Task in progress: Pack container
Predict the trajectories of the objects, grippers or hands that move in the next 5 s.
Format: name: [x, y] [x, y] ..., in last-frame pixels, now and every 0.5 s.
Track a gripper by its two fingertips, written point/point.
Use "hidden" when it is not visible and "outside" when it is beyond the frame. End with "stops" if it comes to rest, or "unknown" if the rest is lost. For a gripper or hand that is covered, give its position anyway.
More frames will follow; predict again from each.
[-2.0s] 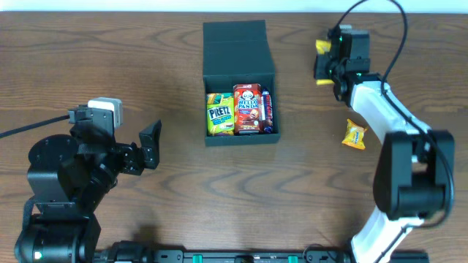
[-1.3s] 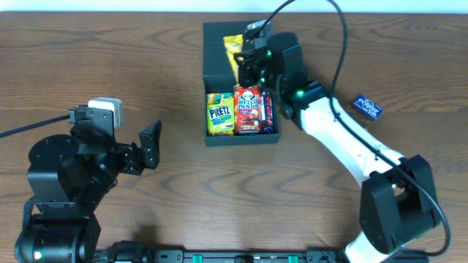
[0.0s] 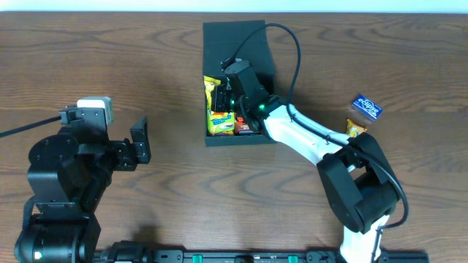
small yellow snack packet: [355, 134] [355, 134] hidden [355, 134] [355, 134] [354, 134] [354, 134] [350, 132] [346, 129] [304, 61] [249, 75]
right gripper: [213, 102]/[213, 91] [216, 98]/[207, 81] [257, 84]/[251, 64] [295, 100]/[307, 88] [312, 122]/[344, 130] [323, 135]/[365, 154] [328, 135]/[360, 151] [333, 135]/[352, 144] [333, 131]/[350, 140] [301, 75]/[301, 62] [249, 86]/[245, 72]

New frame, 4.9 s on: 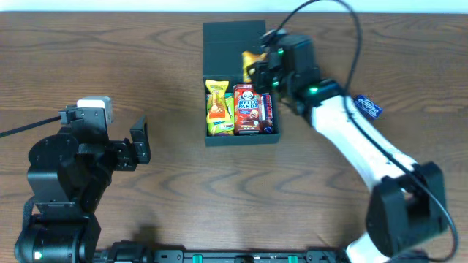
small yellow snack packet: [253, 67] [235, 107] [234, 109] [234, 109] [233, 109] [233, 109] [232, 107] [232, 95] stops
right gripper: [252, 81]/[248, 69] [235, 106]/[233, 87] [244, 82]/[241, 63] [228, 102]/[243, 89] [219, 117]/[243, 107] [220, 121]/[242, 110] [224, 117]/[238, 111] [223, 102]/[240, 99] [221, 103]/[241, 99] [240, 77]/[245, 61] [312, 73]/[317, 51]

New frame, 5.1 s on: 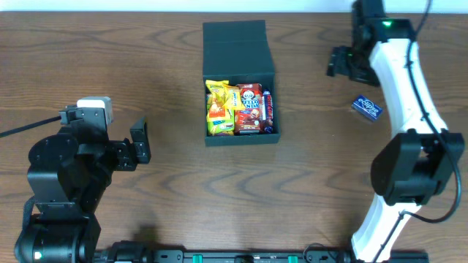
blue Eclipse gum pack: [367, 107] [367, 107] [367, 107] [367, 109] [366, 109] [352, 104] [295, 67] [270, 84] [263, 104] [268, 105] [268, 105]
right gripper: [328, 74]/[335, 51] [356, 89]/[361, 66] [356, 107]/[374, 97] [355, 118]/[377, 110] [360, 116]/[375, 110] [348, 109]/[352, 96] [292, 73]/[293, 59] [265, 87]/[273, 80] [254, 104]/[273, 106] [248, 91]/[269, 93] [294, 52]/[297, 28]

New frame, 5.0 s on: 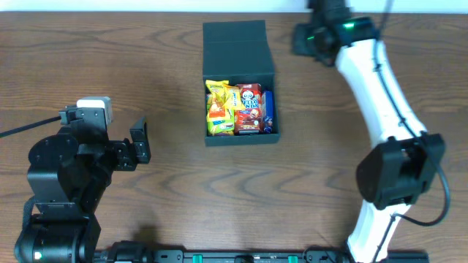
long yellow-orange snack packet: [217, 101] [217, 101] [217, 101] [217, 101] [217, 101] [217, 101] [217, 101] [217, 101] [217, 101] [213, 91] [214, 92]
blue Eclipse gum pack: [268, 105] [268, 105] [268, 105] [268, 105] [268, 105] [268, 105] [268, 105] [268, 105] [268, 105] [263, 99] [257, 102]
dark green box with hinged lid: [241, 83] [241, 83] [241, 83] [241, 83] [241, 83] [241, 83] [241, 83] [241, 83] [240, 83] [235, 69] [237, 78]
left gripper: [146, 116]/[80, 118] [146, 116]/[80, 118] [135, 96]/[66, 100] [150, 58]/[106, 48] [165, 25]/[142, 17] [185, 36]/[176, 32] [192, 56]/[190, 53] [203, 65]/[201, 63] [205, 64]/[204, 62] [204, 46]/[203, 44] [207, 39]/[206, 35]
right gripper: [294, 52]/[297, 28] [320, 48]/[324, 31] [317, 55]/[321, 40] [308, 59]/[311, 46] [296, 59]/[299, 48] [291, 59]/[293, 51] [281, 68]/[282, 64] [274, 69]/[275, 66] [271, 64]/[272, 61] [268, 52]/[268, 49] [268, 44]/[268, 41]

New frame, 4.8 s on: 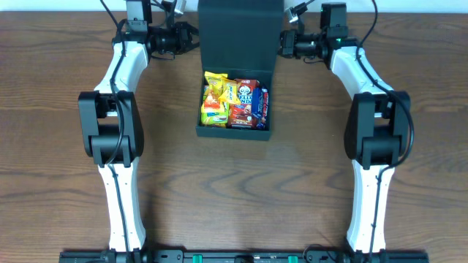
dark green box with hinged lid: [238, 67] [236, 93] [235, 104] stops
left gripper: [205, 40]/[204, 35] [211, 37]/[210, 35] [202, 31]/[201, 30] [183, 30]/[182, 28] [181, 36]/[181, 33] [185, 39]/[184, 37] [159, 42]/[142, 37] [129, 87]/[88, 86] [137, 156]/[91, 164] [151, 167]/[113, 174] [149, 173]/[113, 180]
right gripper: [271, 45]/[271, 42] [264, 42]/[264, 39] [277, 24]/[277, 21] [303, 5]/[303, 4] [307, 0]/[307, 0] [301, 0]/[301, 0] stops

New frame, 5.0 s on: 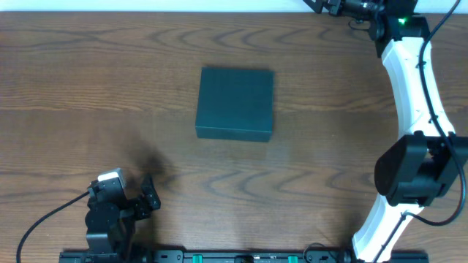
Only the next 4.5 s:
right gripper: [301, 0]/[301, 0] [301, 0]/[301, 0] [300, 0]/[300, 0] [299, 0]/[299, 0] [292, 91]/[311, 42] [287, 165]/[317, 117] [283, 191]/[314, 161] [281, 195]/[310, 167] stops

